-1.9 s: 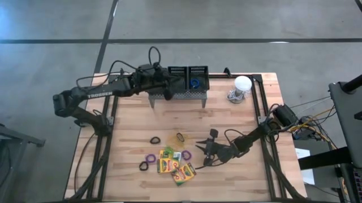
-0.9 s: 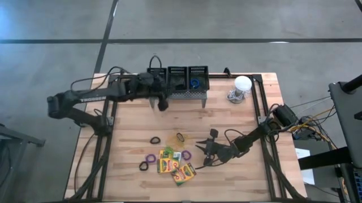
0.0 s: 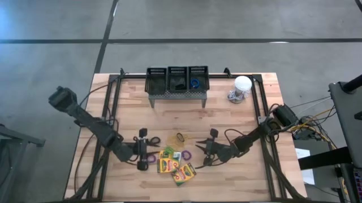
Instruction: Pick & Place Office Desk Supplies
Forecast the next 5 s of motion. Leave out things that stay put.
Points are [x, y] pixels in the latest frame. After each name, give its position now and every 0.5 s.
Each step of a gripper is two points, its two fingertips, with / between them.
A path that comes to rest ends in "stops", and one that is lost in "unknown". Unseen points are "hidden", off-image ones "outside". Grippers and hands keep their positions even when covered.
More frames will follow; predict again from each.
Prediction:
robot's left gripper: [160, 147]/[160, 152] [160, 151]/[159, 156] [159, 156]/[158, 161] [159, 159]/[158, 163] [161, 164]/[160, 169] [161, 169]/[160, 174] [159, 168]/[159, 173] [162, 169]/[161, 174] [160, 167]/[160, 172] [163, 173]/[162, 178] [164, 172]/[163, 177]
robot's right gripper: [195, 144]/[196, 142] [195, 144]/[196, 142] [195, 144]/[196, 142] [195, 144]/[196, 142] [195, 142]/[195, 140] [186, 146]/[186, 144] [179, 158]/[179, 152] [184, 169]/[182, 161] [179, 171]/[177, 163] [175, 163]/[174, 156] [178, 167]/[176, 157]

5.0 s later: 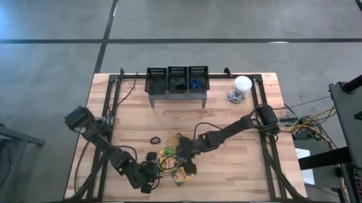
yellow crayon box: [168, 164] [169, 165] [169, 164] [173, 157] [178, 149] [185, 141] [183, 143] [183, 145] [182, 148] [179, 140] [164, 106]
robot's left gripper: [164, 172]/[163, 177] [164, 174]/[163, 178] [165, 168]/[165, 172] [162, 167]/[162, 172] [159, 157]/[158, 162] [176, 142]/[176, 150] [180, 144]/[178, 157] [183, 145]/[183, 152] [186, 150]/[186, 151] [182, 145]/[182, 146] [162, 112]/[163, 114]
robot's right gripper: [178, 167]/[176, 157] [177, 165]/[176, 156] [173, 166]/[173, 158] [172, 162]/[172, 160] [182, 152]/[182, 151] [184, 148]/[184, 146] [183, 146]/[184, 145] [183, 146]/[183, 145] [183, 147]/[183, 146] [184, 146]/[185, 140] [197, 141]/[199, 135]

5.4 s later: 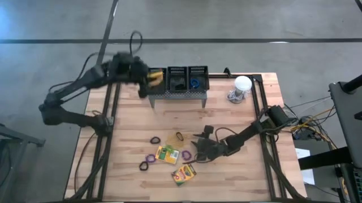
yellow crayon box: [153, 78] [156, 81] [156, 73] stops
robot's left gripper: [155, 77]/[156, 79] [157, 81]/[157, 82] [158, 72]/[158, 73] [158, 70]/[159, 73] [158, 66]/[159, 69] [158, 65]/[159, 69] [157, 61]/[159, 68] [156, 60]/[157, 67] [156, 61]/[158, 67] [159, 105]/[159, 111] [156, 144]/[156, 149]
robot's right gripper: [191, 141]/[193, 135] [190, 142]/[192, 136] [190, 142]/[192, 136] [190, 142]/[192, 136] [190, 142]/[192, 136] [190, 142]/[192, 137] [190, 142]/[192, 137] [190, 142]/[192, 137] [190, 142]/[192, 137] [191, 144]/[192, 138] [185, 144]/[187, 138]

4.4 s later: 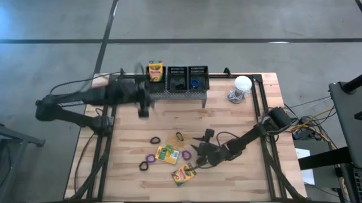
thin black rubber band: [180, 136] [180, 136] [180, 136] [180, 137] [181, 137] hidden hidden hidden [179, 80] stops
robot's left gripper: [158, 93]/[159, 100] [156, 141]/[156, 147] stops
robot's right gripper: [191, 144]/[193, 138] [188, 143]/[190, 137] [180, 140]/[184, 132] [179, 139]/[181, 135] [183, 140]/[184, 138] [175, 107]/[175, 107] [179, 80]/[179, 80] [174, 83]/[176, 79] [171, 131]/[172, 125] [188, 136]/[189, 132] [185, 139]/[185, 135]

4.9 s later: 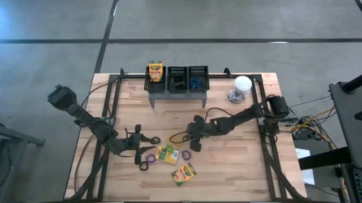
tan rubber band: [178, 142] [178, 142] [178, 142] [178, 142] [178, 142] [178, 142] hidden [176, 137] [181, 110] [181, 90] hidden
robot's right gripper: [186, 138]/[186, 134] [182, 137]/[182, 136] [181, 136]/[181, 136] [176, 141]/[176, 137] [176, 135]/[176, 135] [177, 146]/[178, 142] [175, 145]/[175, 144] [176, 134]/[176, 134] [181, 103]/[181, 103] [178, 69]/[178, 69] [175, 75]/[175, 75]

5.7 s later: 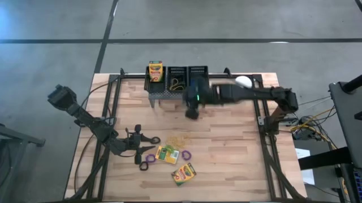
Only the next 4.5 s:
robot's left gripper: [155, 142]/[156, 147] [157, 140]/[157, 146] [165, 135]/[165, 140] [166, 132]/[167, 137] [169, 135]/[171, 140] [169, 135]/[170, 138] [169, 136]/[169, 137] [170, 132]/[170, 132] [181, 114]/[181, 114] [175, 69]/[175, 69]
robot's right gripper: [184, 101]/[186, 96] [192, 136]/[192, 133] [193, 145]/[193, 143] [190, 148]/[189, 145] stops

